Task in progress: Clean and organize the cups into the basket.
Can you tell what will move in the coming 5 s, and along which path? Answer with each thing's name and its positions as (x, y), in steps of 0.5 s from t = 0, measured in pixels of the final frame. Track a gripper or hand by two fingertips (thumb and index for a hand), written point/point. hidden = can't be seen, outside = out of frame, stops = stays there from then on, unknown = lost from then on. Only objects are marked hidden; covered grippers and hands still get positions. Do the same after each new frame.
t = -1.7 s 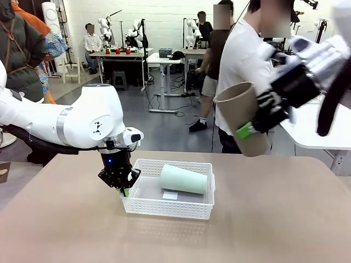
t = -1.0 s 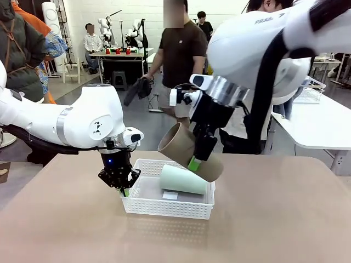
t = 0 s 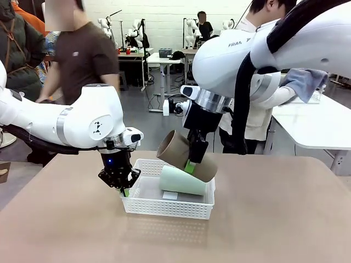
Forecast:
brown cup: (187, 157) (186, 168) (185, 177) (183, 184) (182, 190) (179, 196) stops
brown cup: hidden hidden hidden hidden hidden hidden hidden hidden (312, 76) (301, 87) (298, 112)
blue-grey towel: (303, 83) (300, 88) hidden hidden hidden (296, 92) hidden (302, 83) (299, 106) (317, 124) (315, 123)
hand on the left: outside outside outside outside outside outside outside outside (310, 68)/(315, 77) (299, 80)/(307, 84) (310, 100)/(319, 99)
hand on the right: outside outside outside outside outside outside outside (305, 74)/(315, 74) (313, 99)/(320, 103) (310, 109)/(311, 115) (293, 119)/(300, 124)
robot's right gripper: (186, 158)/(187, 171) (186, 172)/(186, 184) (184, 179)/(184, 189) (182, 187)/(183, 197) (180, 186)/(181, 196) (181, 171)/(181, 183) (221, 156)/(223, 175) (272, 169)/(285, 195) (295, 176)/(308, 201) stops

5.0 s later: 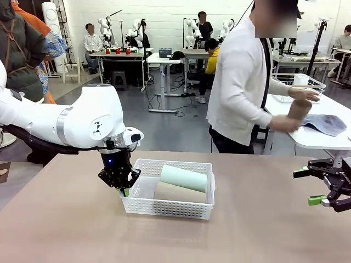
brown cup: (298, 112) (264, 174) (257, 187) (257, 187) (257, 187) (257, 187) (254, 187) (251, 187) (253, 186) (262, 183) (304, 161)
blue-grey towel: (315, 123) (314, 123) (314, 123) (315, 123) (312, 118) (306, 107) (301, 107) (306, 119) (314, 122) (311, 122) (312, 118)
hand on the left: (310, 100)/(319, 99) (299, 108)/(309, 110) (294, 111)/(303, 112) (291, 112)/(297, 112) (289, 104)/(293, 104) (289, 83)/(292, 85) (300, 81)/(306, 82) (312, 90)/(319, 91) outside outside outside
hand on the right: (293, 119)/(300, 124) (253, 171)/(254, 188) (261, 159)/(261, 173) (280, 130)/(282, 138) (297, 105)/(300, 109) (312, 84)/(317, 87) (330, 90)/(335, 93) (325, 115)/(330, 119) (311, 124)/(316, 129) (328, 126)/(334, 131) (339, 128)/(344, 132)
robot's right gripper: (294, 176)/(307, 200) (294, 176)/(307, 200) (294, 176)/(307, 200) (292, 179)/(306, 203) (285, 184)/(298, 204) (265, 183)/(277, 200) (250, 181)/(264, 199) (240, 184)/(254, 201) (236, 190)/(240, 195) (242, 183)/(255, 199) (281, 160)/(299, 176)

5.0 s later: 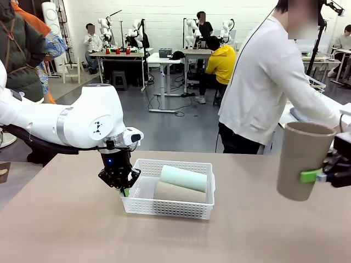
brown cup: (304, 161) (307, 158) (291, 144) (235, 109) (201, 133) (194, 147) (191, 161) (190, 168) (187, 169) (186, 171) (186, 175)
blue-grey towel: (312, 118) (310, 121) (311, 121) (316, 121) (318, 124) (315, 123) stops
hand on the right: (339, 128)/(344, 132) (314, 115)/(320, 117) (309, 111)/(315, 112) outside (330, 126)/(335, 131) (322, 130)/(329, 135) (318, 132)/(326, 138) stops
robot's right gripper: (281, 160)/(299, 176) (285, 157)/(303, 173) (275, 144)/(287, 154) (224, 119)/(224, 123) (200, 139)/(198, 147) (194, 152)/(190, 162) (195, 164)/(192, 175) (194, 173)/(192, 184) (190, 171)/(187, 182) (188, 172)/(186, 184) (188, 175)/(186, 188)

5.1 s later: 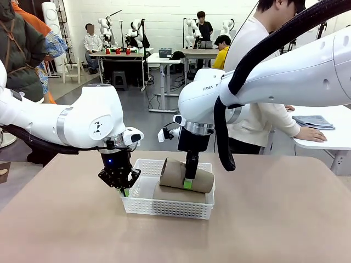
robot's right gripper: (187, 174)/(186, 187) (183, 165)/(181, 178) (189, 141)/(192, 154) (265, 135)/(285, 160) (308, 166)/(327, 189) (313, 169)/(329, 188) (311, 169)/(328, 189) (311, 169)/(328, 189) (333, 173)/outside outside outside

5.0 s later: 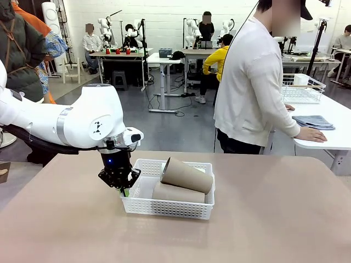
brown cup: (179, 196) (179, 196) (152, 193) (110, 191) (89, 189) (84, 188) (86, 189) stops
brown cup: (186, 176) (186, 176) (161, 174) (122, 171) (101, 168) (96, 167) stops
mint green cup: (183, 177) (183, 177) (159, 174) (121, 171) (102, 169) (98, 168) stops
white plastic basket: (168, 189) (168, 189) (142, 186) (100, 183) (79, 180) (75, 179) (76, 181) stops
robot's left gripper: (126, 196)/(124, 196) (126, 196)/(124, 196) (104, 192)/(102, 192) (51, 185)/(49, 185) (26, 185)/(24, 185) (30, 181)/(28, 181) (40, 183)/(18, 184) (41, 178)/(14, 179) (40, 177)/(13, 177) (38, 170)/(9, 172) (25, 171)/outside

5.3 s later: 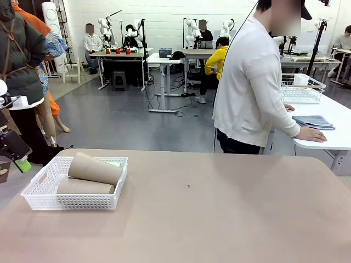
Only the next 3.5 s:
robot's left gripper: (25, 170)/outside (16, 156)/outside outside outside outside stops

